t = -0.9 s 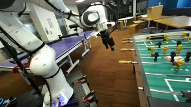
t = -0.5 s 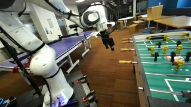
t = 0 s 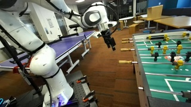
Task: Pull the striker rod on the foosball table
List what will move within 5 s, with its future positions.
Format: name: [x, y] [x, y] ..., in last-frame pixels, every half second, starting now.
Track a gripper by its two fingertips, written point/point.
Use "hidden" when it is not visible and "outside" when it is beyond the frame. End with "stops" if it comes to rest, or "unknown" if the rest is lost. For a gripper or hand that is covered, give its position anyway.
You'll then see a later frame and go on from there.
foosball rod with wooden handle and yellow players: [158, 63] [158, 63] [158, 63] [158, 63] [158, 63] [158, 63] [158, 63] [158, 63] [158, 63] [155, 63] [152, 62]
gripper: [114, 50]/[110, 48] [122, 54]/[119, 50] [123, 56]/[120, 52] [125, 59]/[123, 55] [127, 61]/[126, 57] [128, 63]/[127, 58] [129, 64]/[128, 59] [128, 63]/[128, 61] [128, 63]/[128, 61] [125, 63]/[125, 61] [121, 63]/[121, 61]

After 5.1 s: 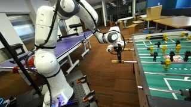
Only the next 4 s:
foosball rod with wooden handle and yellow players: [152, 62] [149, 62] [146, 62] [144, 62] stops
gripper: [120, 63]/[120, 61] [115, 62]/[115, 61] [111, 62]/[111, 61] [108, 62]/[108, 61] [102, 64]/[103, 61] [96, 60]/[96, 56] [95, 54]/[95, 50] [98, 51]/[98, 47] [101, 50]/[99, 46]

